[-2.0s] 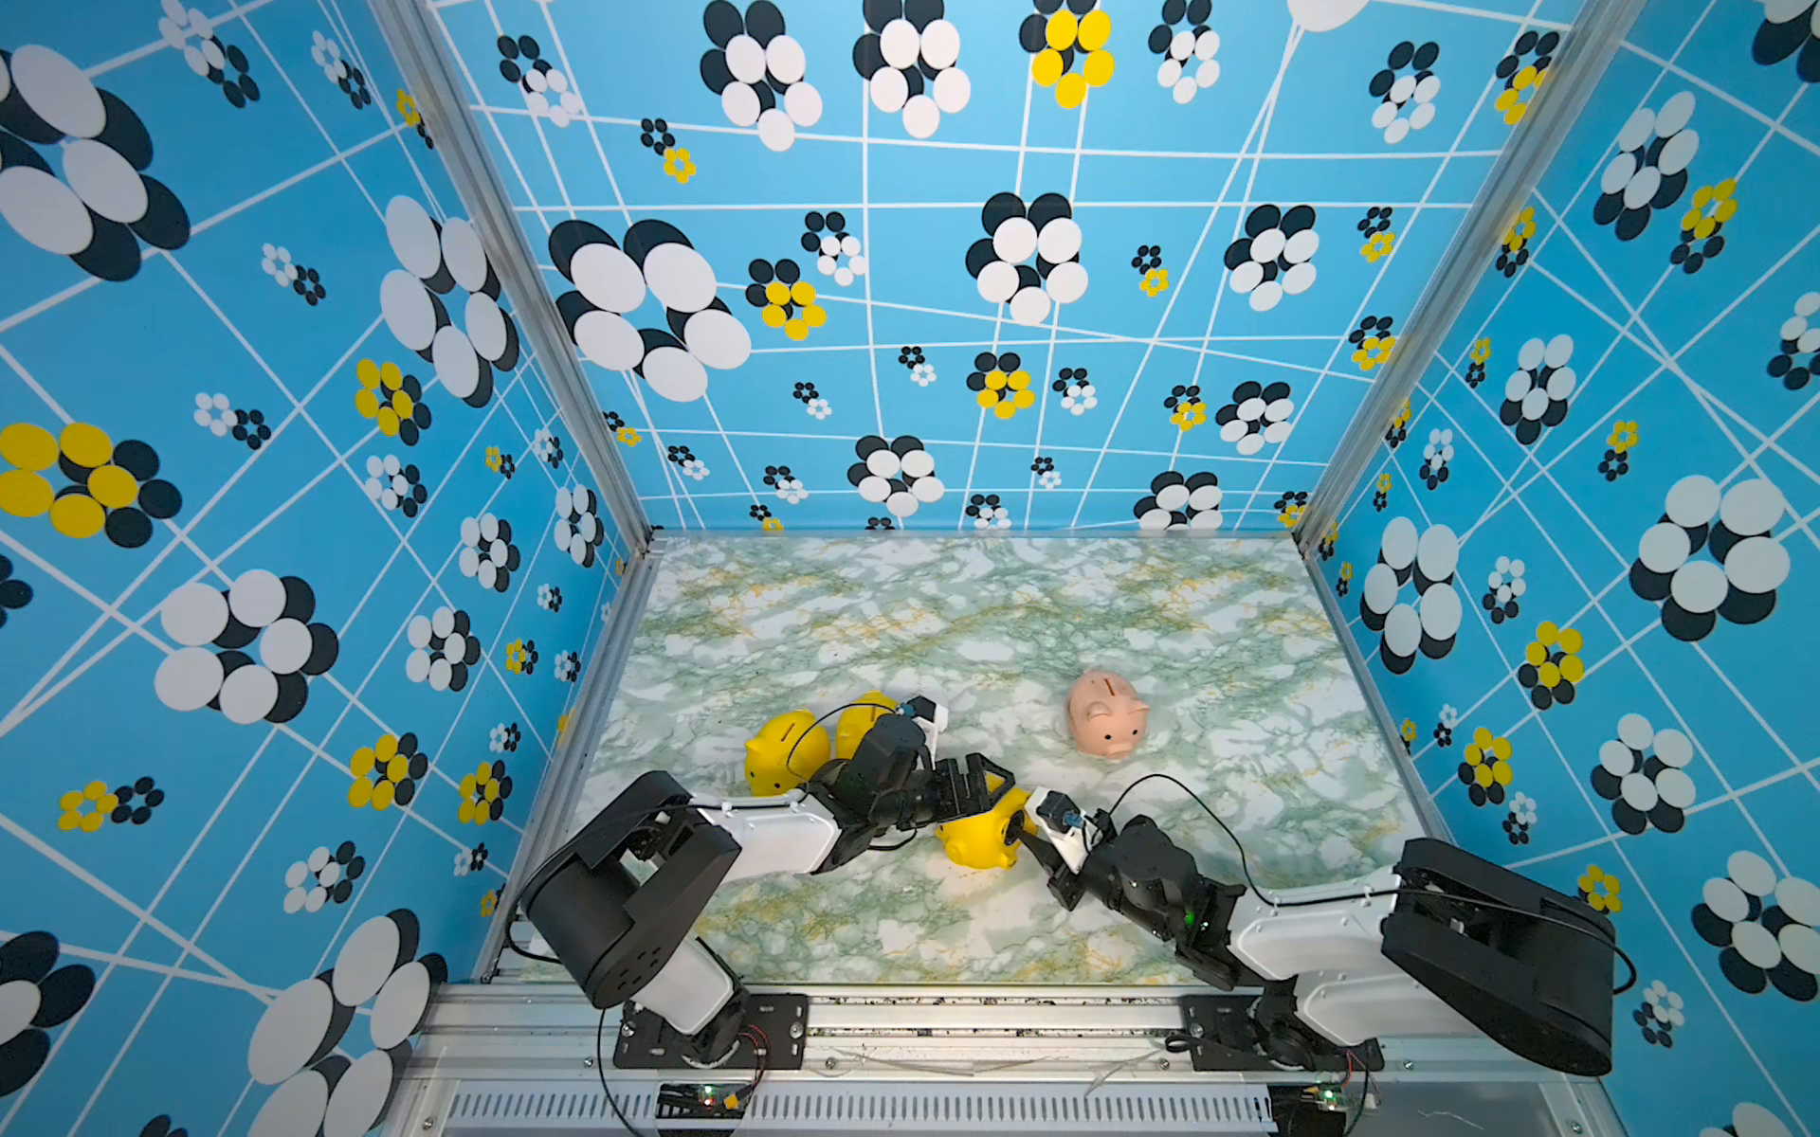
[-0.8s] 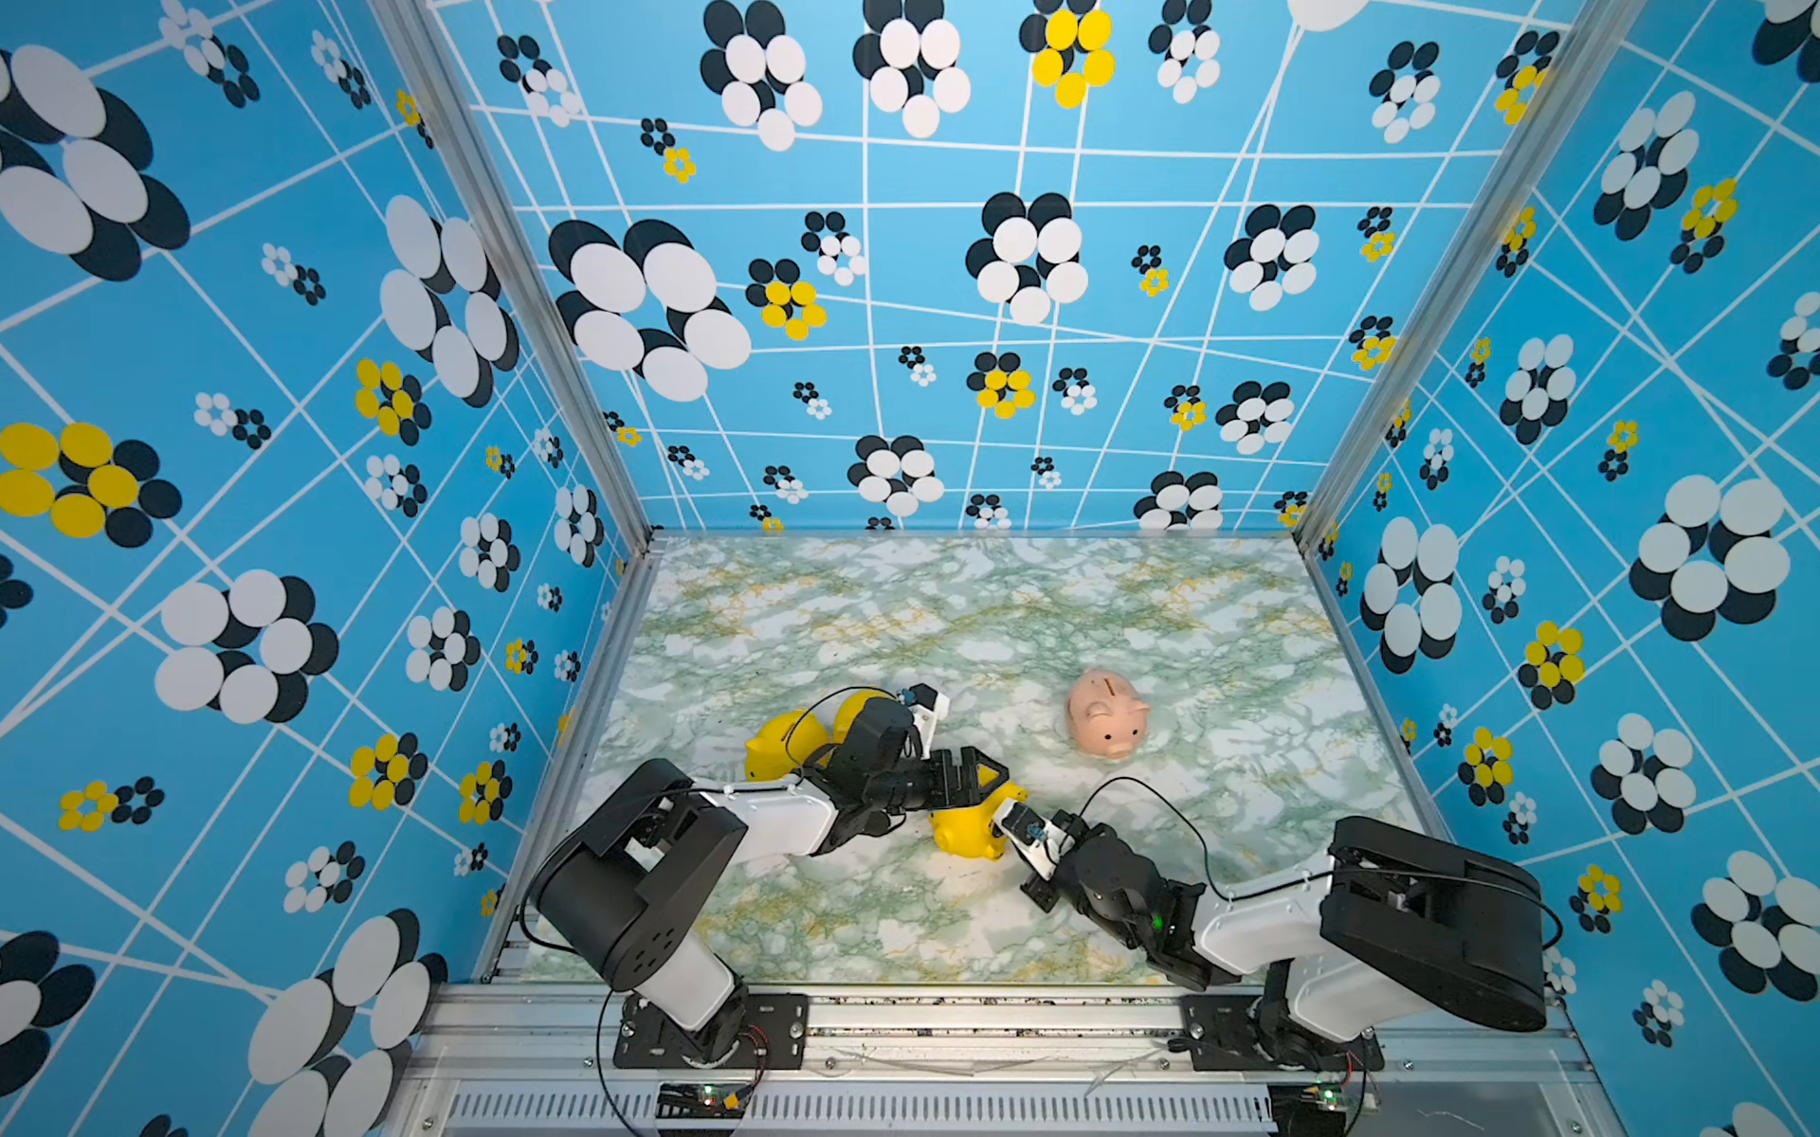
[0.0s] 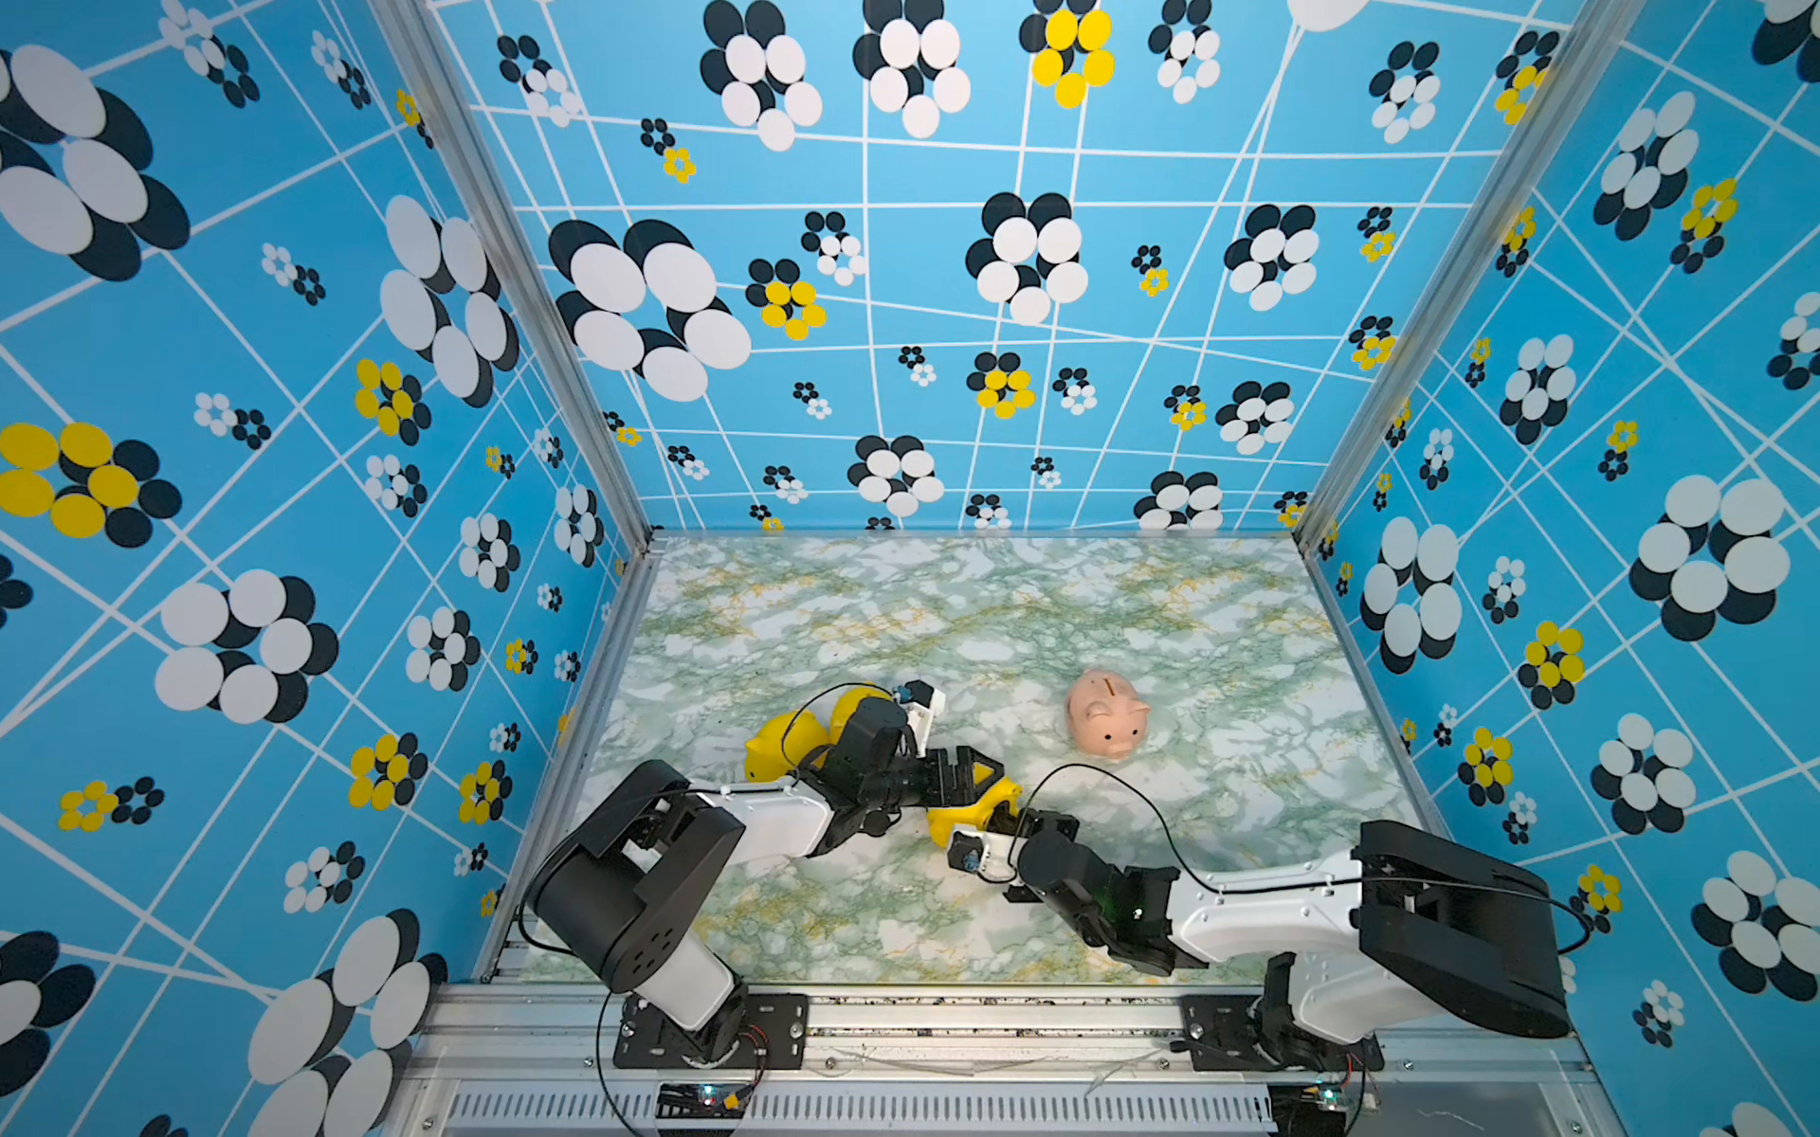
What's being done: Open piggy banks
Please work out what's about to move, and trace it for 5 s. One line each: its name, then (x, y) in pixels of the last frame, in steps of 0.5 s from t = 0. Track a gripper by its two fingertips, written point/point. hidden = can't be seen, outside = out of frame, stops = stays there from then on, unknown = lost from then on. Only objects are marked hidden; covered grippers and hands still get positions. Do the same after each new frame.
yellow piggy bank: (970, 810) (970, 807) (975, 811) (981, 814) (990, 821) (1004, 845) (1013, 848) (1015, 850) hidden hidden (1019, 851)
robot's left gripper: (954, 785)/(1001, 783) (952, 781)/(1000, 780) (951, 776)/(999, 775) (961, 783)/(1010, 782) (965, 787)/(1018, 788) (974, 792)/(1039, 812) (1006, 807)/(1072, 848) (1009, 802)/(1071, 850) (1039, 808)/(1101, 871) (1012, 817)/(1071, 882) (1003, 823)/(1064, 881)
robot's right gripper: (994, 819)/(995, 817) (996, 813)/(995, 811) (996, 809)/(995, 805) (1008, 860)/(1012, 813) (1050, 795)/(1114, 742) (1102, 760)/(1177, 751) (1115, 772)/(1188, 773) (1122, 772)/(1196, 776) (1115, 775)/(1187, 776) (1106, 775)/(1178, 774) (1101, 775)/(1172, 772)

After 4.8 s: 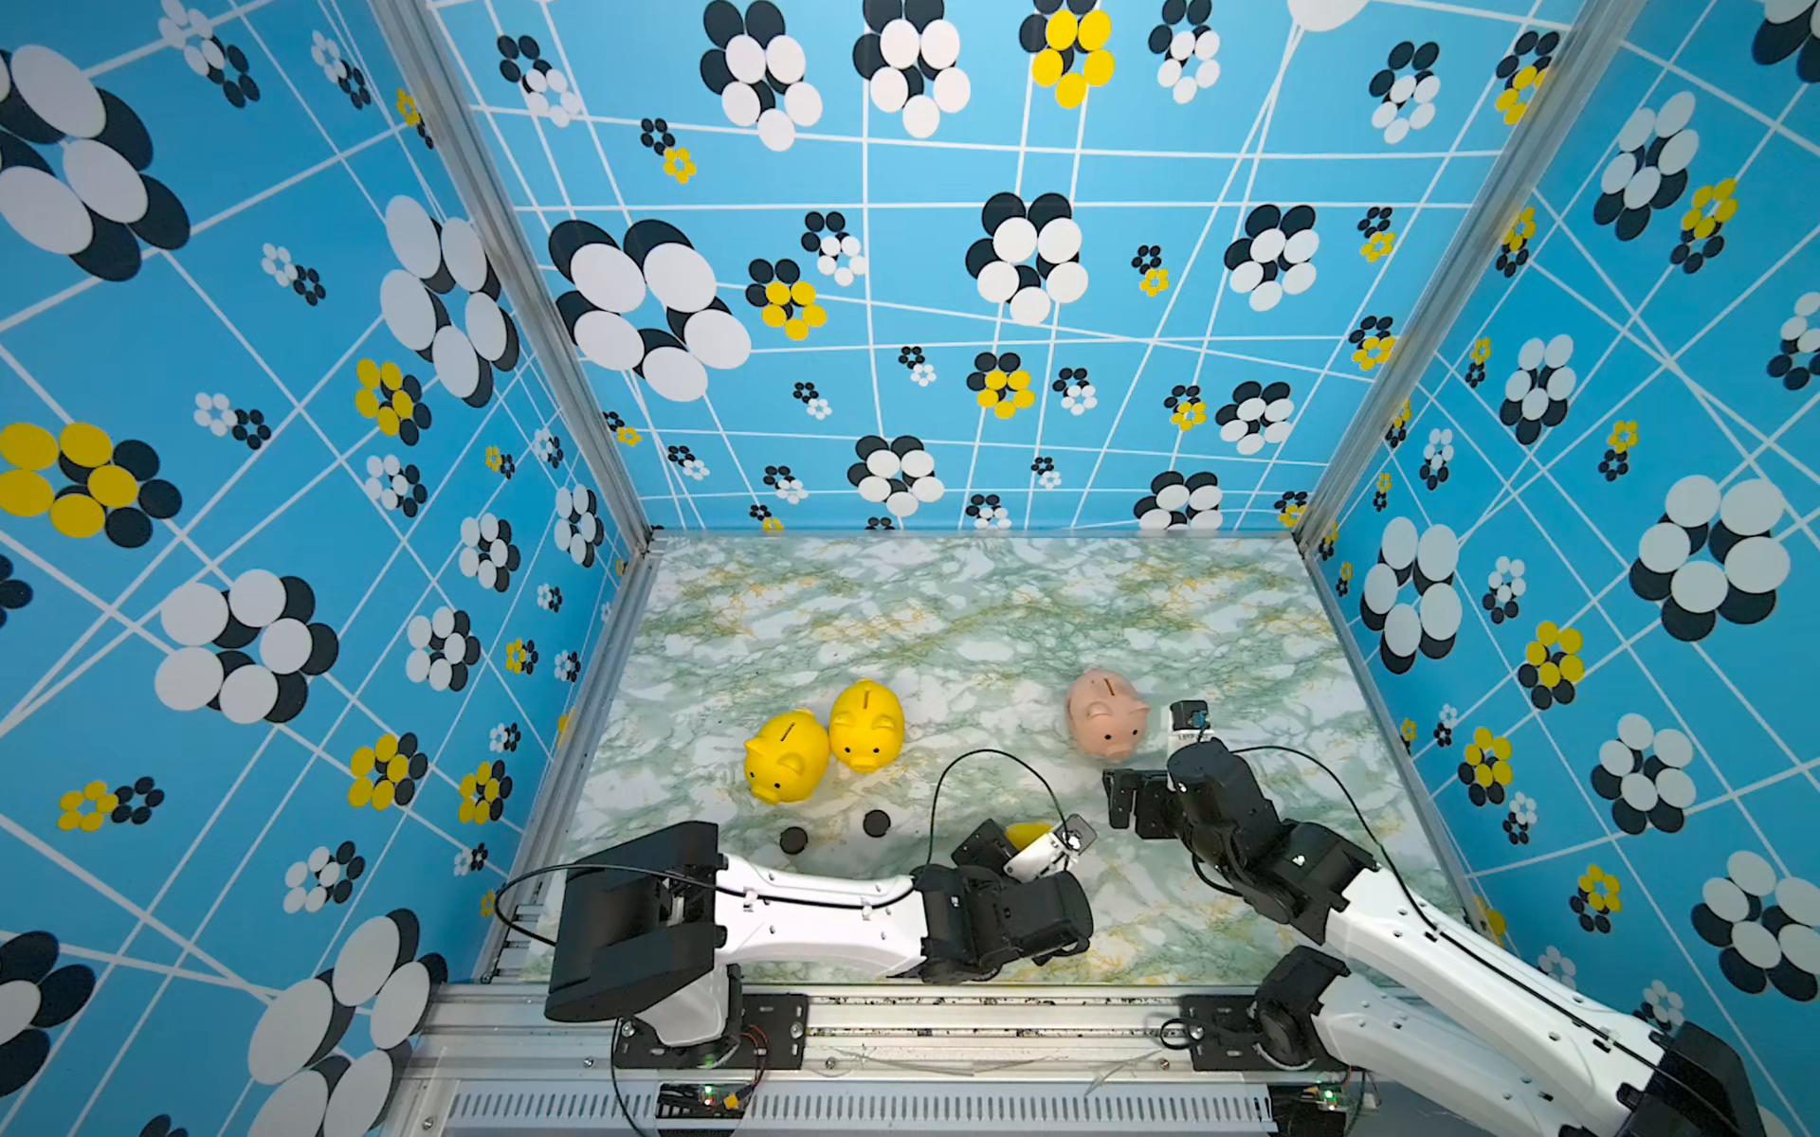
yellow piggy bank: (1024, 856) (1012, 844) (990, 838) (969, 832) (953, 830) (955, 830) (964, 839) (970, 852) (966, 862) stops
robot's left gripper: (1005, 833)/(1063, 897) (983, 807)/(1042, 843) (950, 801)/(1006, 821) (929, 799)/(987, 817) (921, 775)/(986, 800) (921, 789)/(990, 819) (936, 789)/(999, 809) (948, 804)/(1007, 820) (944, 813)/(1005, 831) stops
robot's right gripper: (1106, 775)/(1178, 774) (1090, 772)/(1157, 764) (1072, 790)/(1129, 774) (1062, 804)/(1115, 785) (1059, 818)/(1112, 801) (1056, 820)/(1110, 807) (1043, 830)/(1091, 811) (1030, 841)/(1064, 827) (1025, 868)/(1048, 866) (1000, 861)/(1017, 862) (996, 861)/(1007, 863)

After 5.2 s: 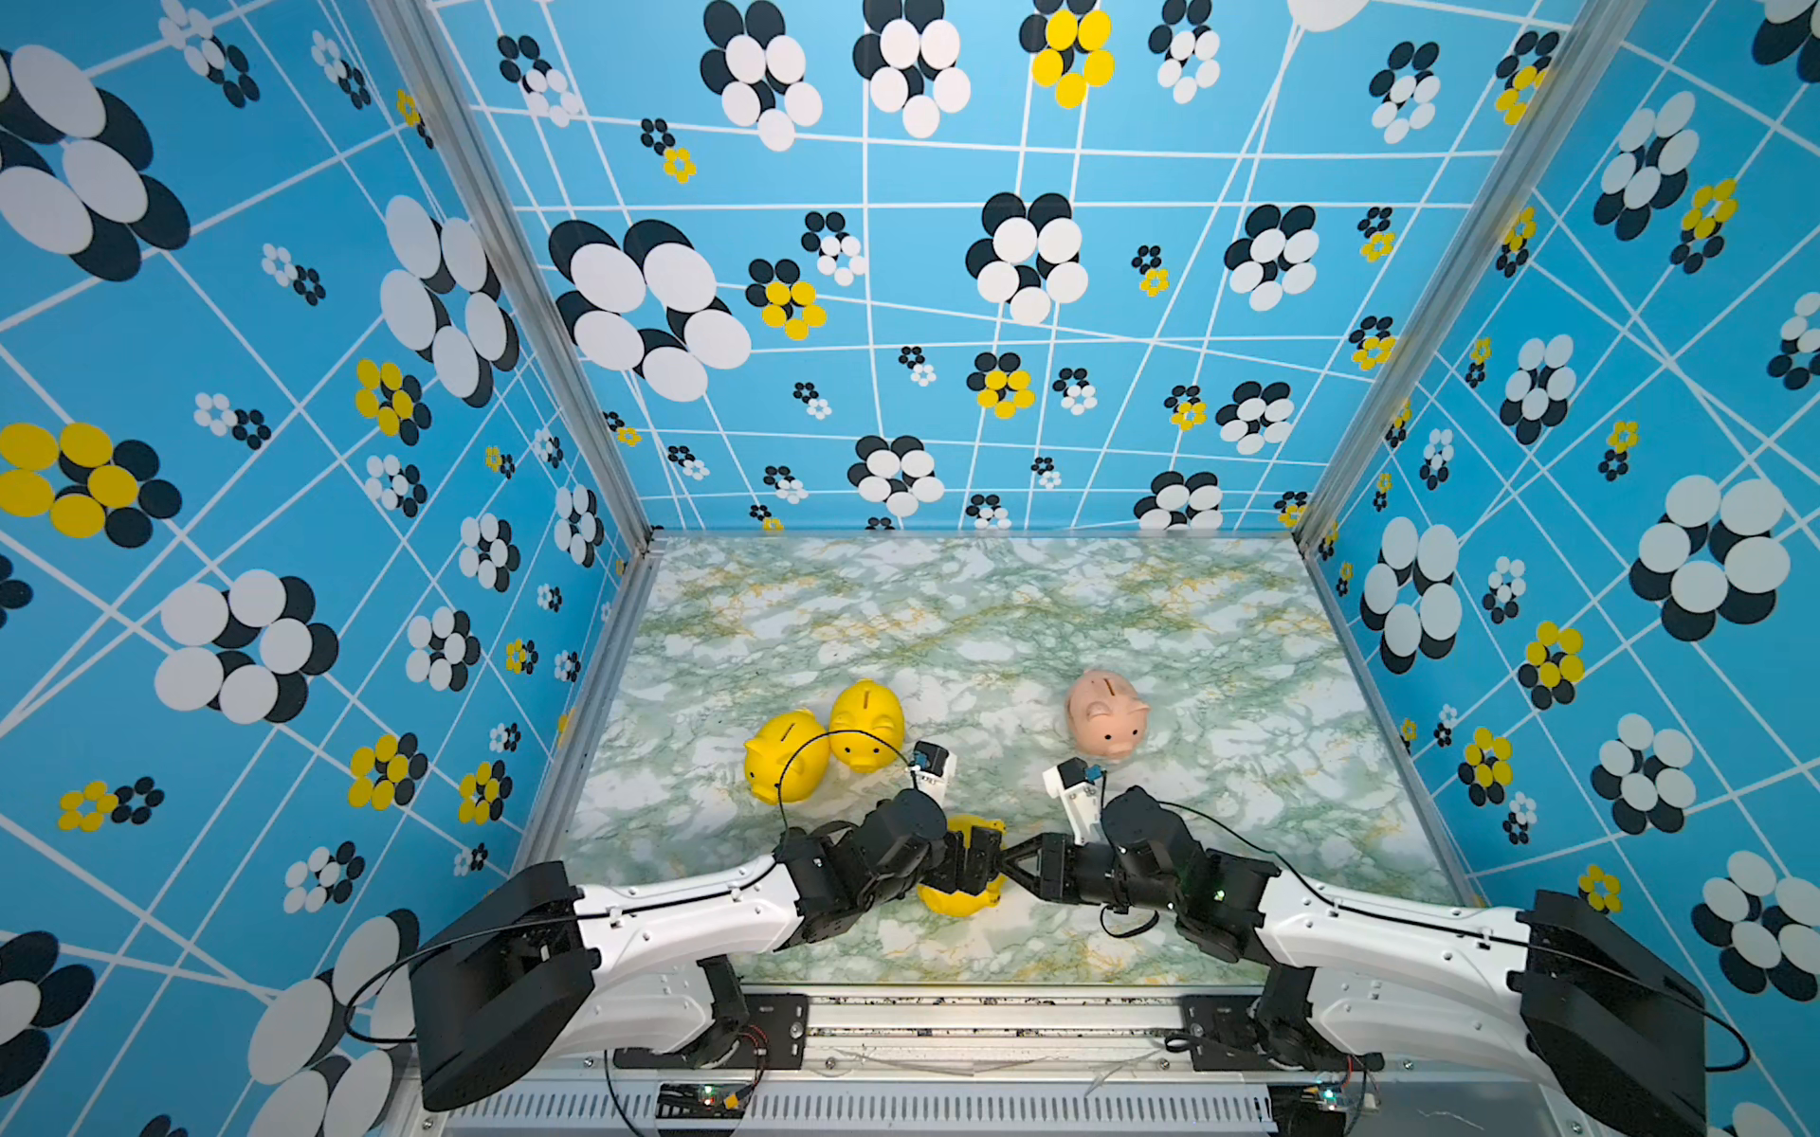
yellow piggy bank: (961, 867) (962, 871) (964, 875) (961, 873) (956, 870) (955, 863) (953, 850) (949, 833) (947, 820) stops
robot's left gripper: (934, 816)/(1001, 838) (950, 786)/(1015, 806) (918, 823)/(980, 839) (927, 835)/(986, 847) (925, 832)/(984, 841) (929, 822)/(987, 827) (929, 813)/(985, 815) (923, 799)/(977, 798) (917, 790)/(971, 789) stops
robot's right gripper: (994, 862)/(1005, 864) (996, 868)/(1006, 870) (994, 876)/(1006, 877) (983, 873)/(995, 875) (982, 866)/(994, 869) (983, 855)/(992, 860) (979, 845)/(986, 849) (971, 828)/(976, 831) stops

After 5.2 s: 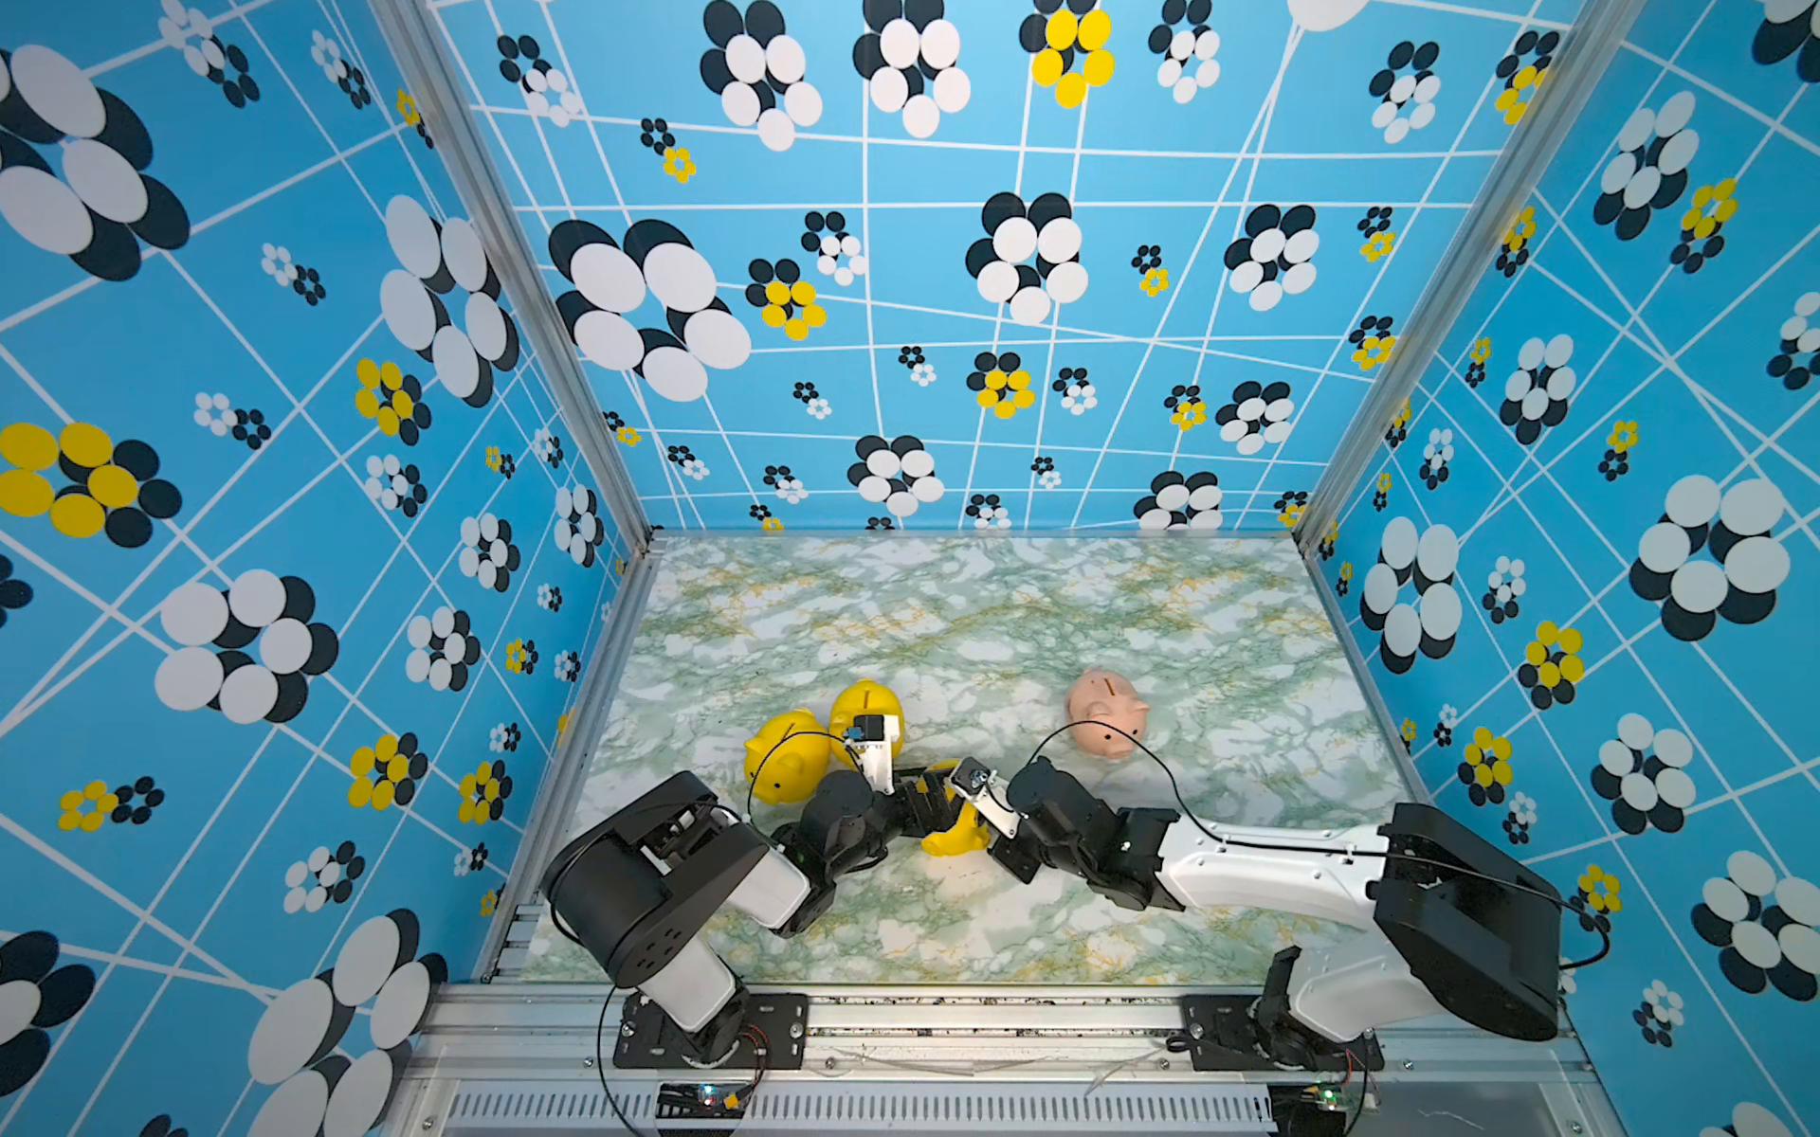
yellow piggy bank: (950, 813) (960, 815) (984, 830) (1022, 849) (1039, 852) (1018, 845) (999, 831) (984, 838) (983, 828) (981, 807) (983, 804)
robot's left gripper: (933, 780)/(977, 779) (933, 779)/(984, 774) (940, 786)/(995, 785) (1007, 812)/(1075, 837) (1038, 820)/(1102, 864) (1022, 813)/(1078, 862) (989, 802)/(1057, 844) (966, 792)/(1036, 821) (950, 773)/(1019, 791) (955, 763)/(1015, 779) (966, 760)/(1022, 777)
robot's right gripper: (978, 815)/(979, 813) (990, 805)/(991, 803) (1036, 762)/(1042, 757) (1096, 736)/(1168, 730) (1147, 735)/(1220, 751) (1143, 744)/(1215, 759) (1123, 750)/(1190, 758) (1089, 794)/(1142, 788) (1067, 835)/(1101, 827) (1050, 826)/(1074, 822) (1037, 821)/(1054, 817)

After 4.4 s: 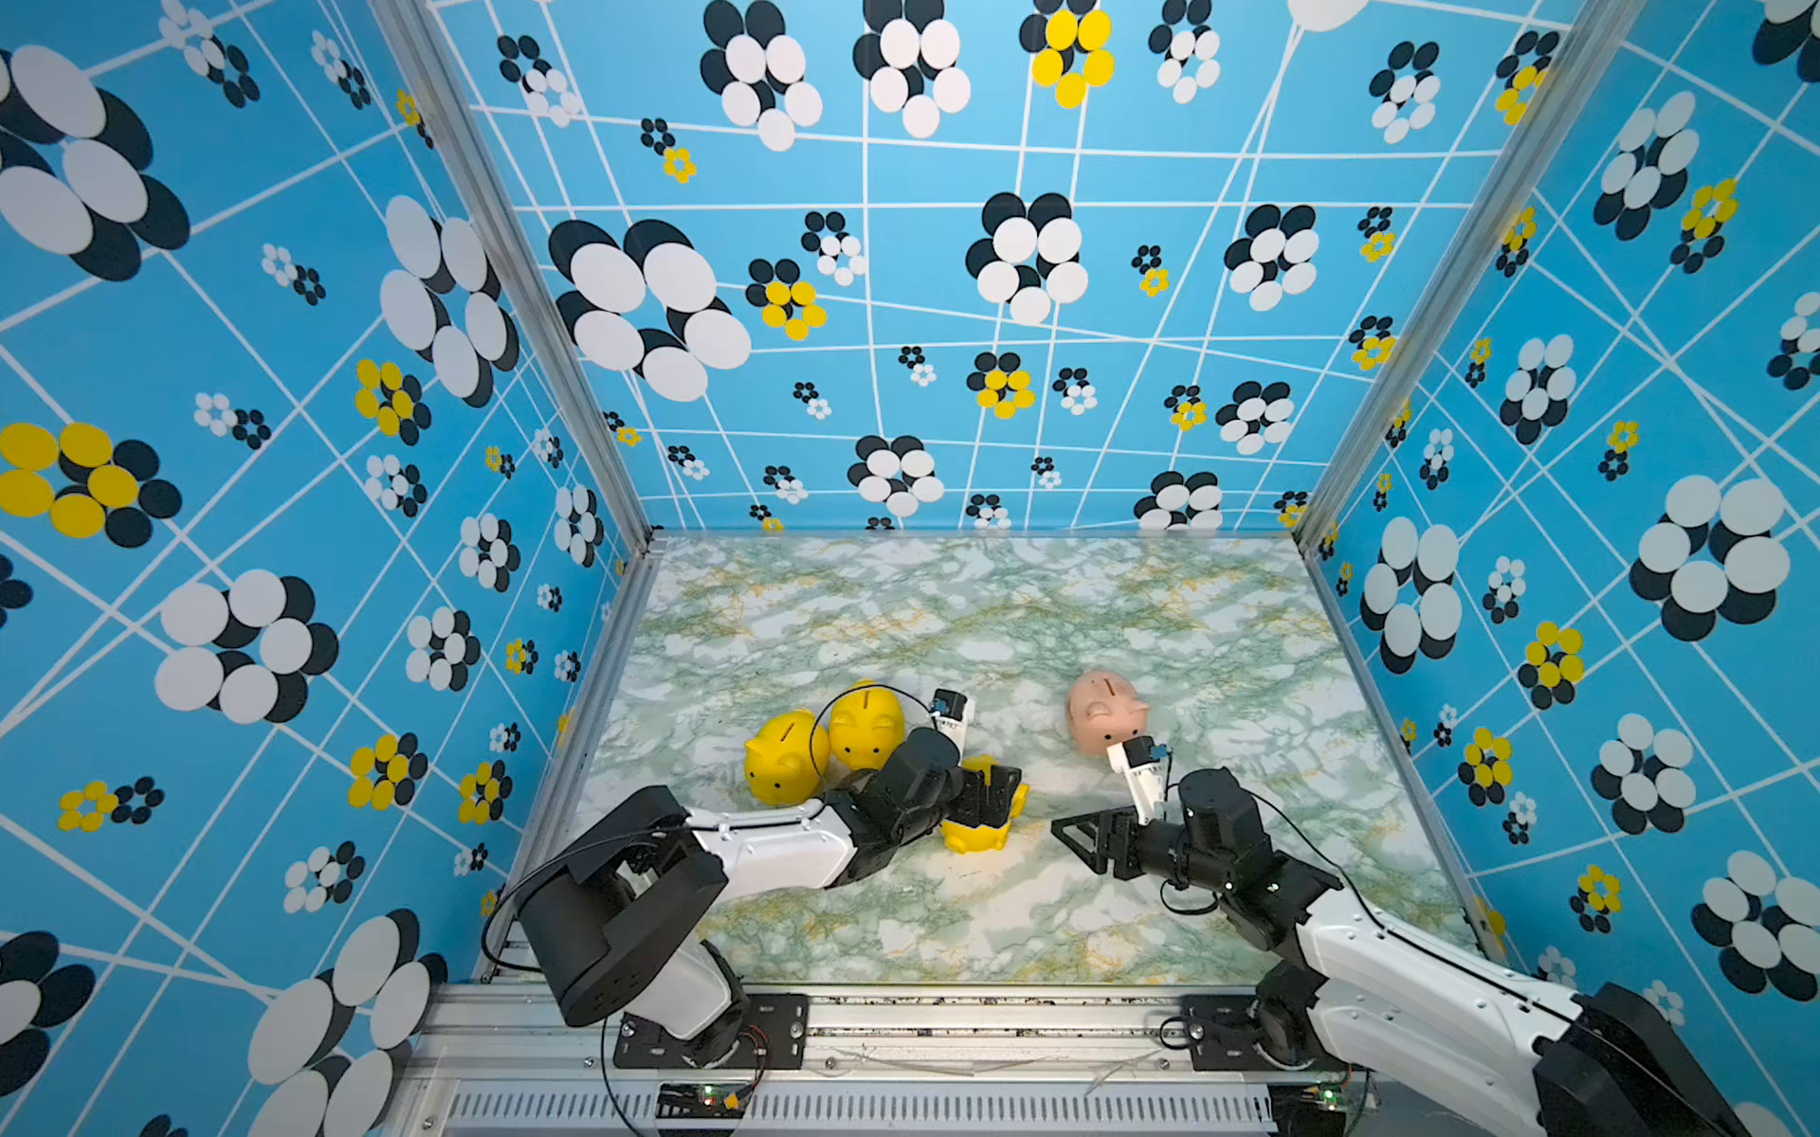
yellow piggy bank: (981, 807) (982, 805) (984, 802) (979, 797) (978, 796) (976, 793) (973, 790) (970, 787) (964, 782) stops
robot's right gripper: (1053, 827)/(1077, 823) (1038, 822)/(1057, 818) (1022, 812)/(1033, 808) (1009, 808)/(1016, 806) (1004, 805)/(1011, 803) (1001, 802)/(1008, 800) (994, 796)/(999, 794) stops

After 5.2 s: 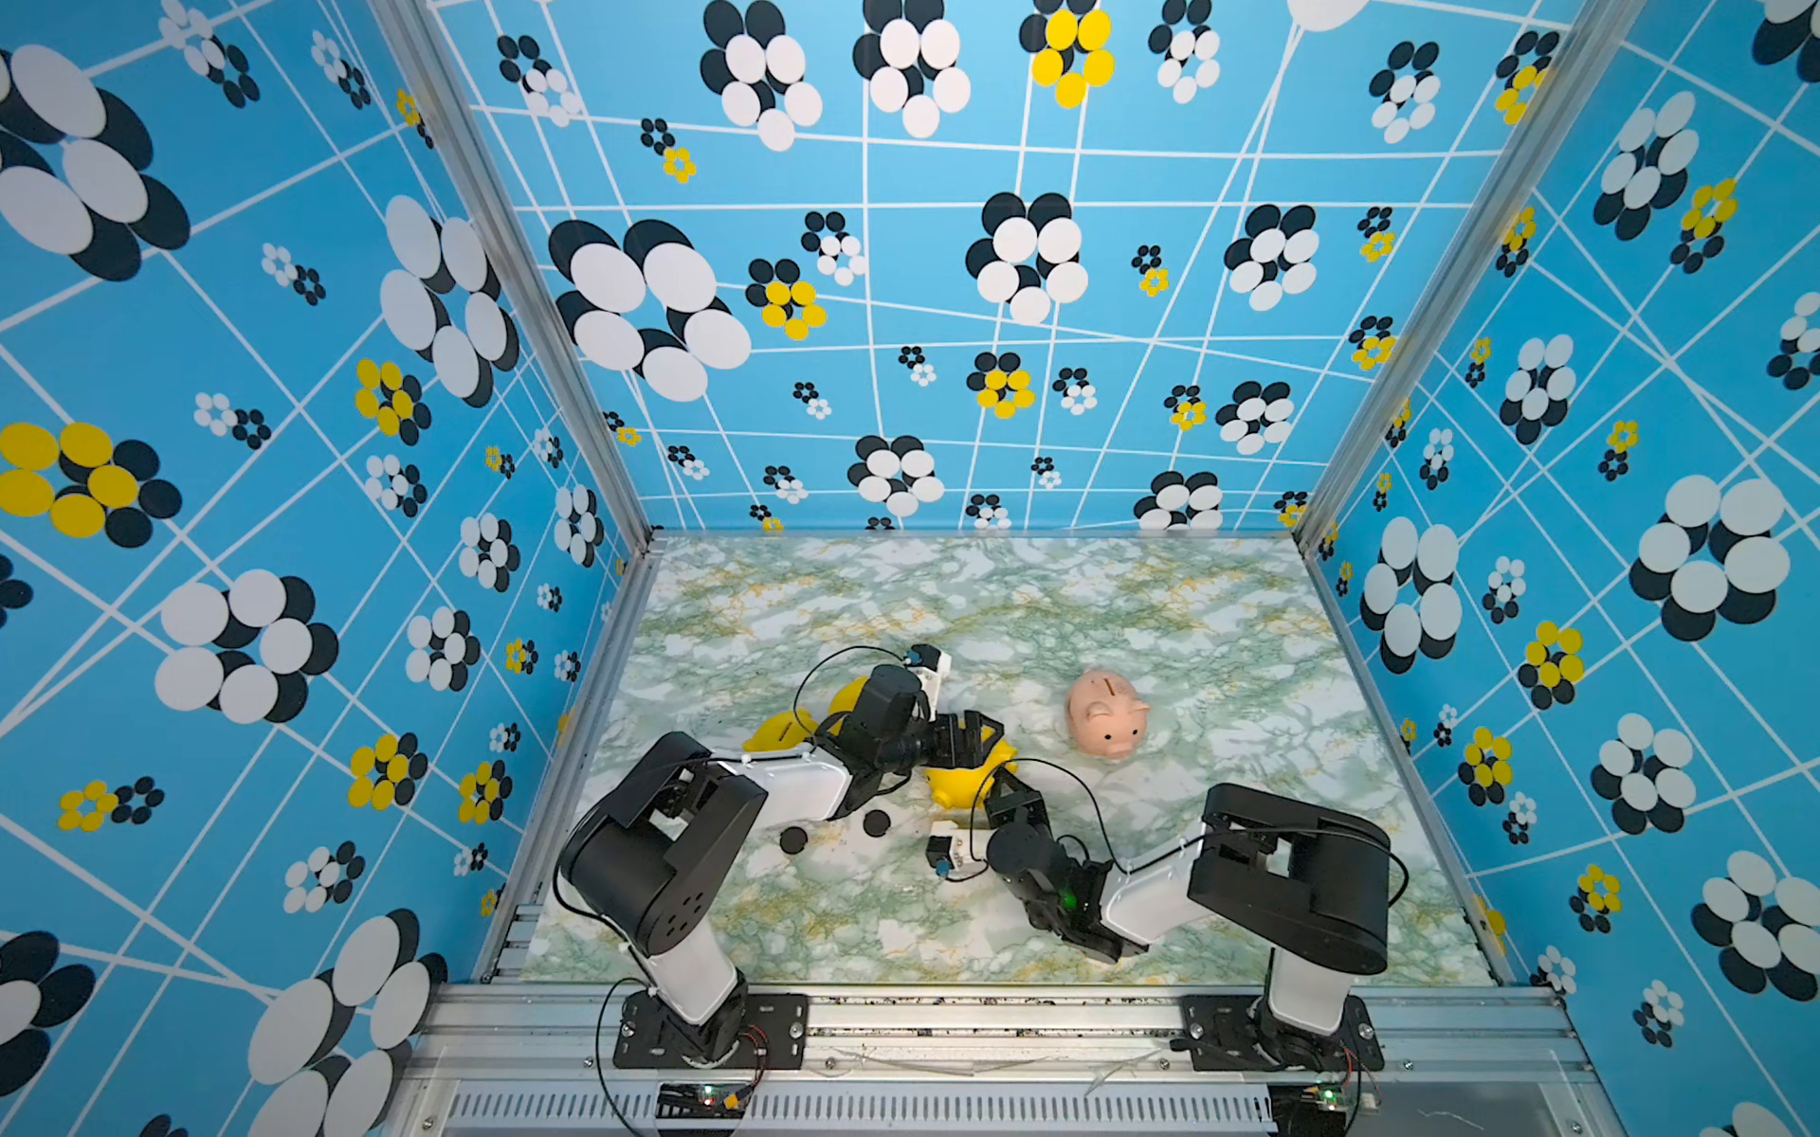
yellow piggy bank: (967, 770) (970, 770) (975, 776) (981, 791) (976, 806) (969, 820) (950, 827) (947, 824) (947, 816) (945, 774) (943, 733)
robot's left gripper: (954, 739)/(1004, 742) (954, 741)/(1005, 741) (960, 749)/(1013, 747) (962, 752)/(1018, 749) (979, 767)/(1048, 785) (962, 771)/(1011, 807) (982, 734)/(1042, 787) (938, 765)/(998, 815) (922, 784)/(980, 823) (916, 692)/(982, 716) (908, 644)/(979, 665)
robot's right gripper: (996, 776)/(995, 775) (997, 784)/(997, 779) (1001, 815)/(1023, 761) (1064, 753)/(1129, 706) (1120, 715)/(1195, 707) (1117, 734)/(1191, 728) (1100, 760)/(1168, 746) (1090, 788)/(1151, 773) (1065, 819)/(1122, 801) (1037, 858)/(1087, 835) (1039, 877)/(1071, 856)

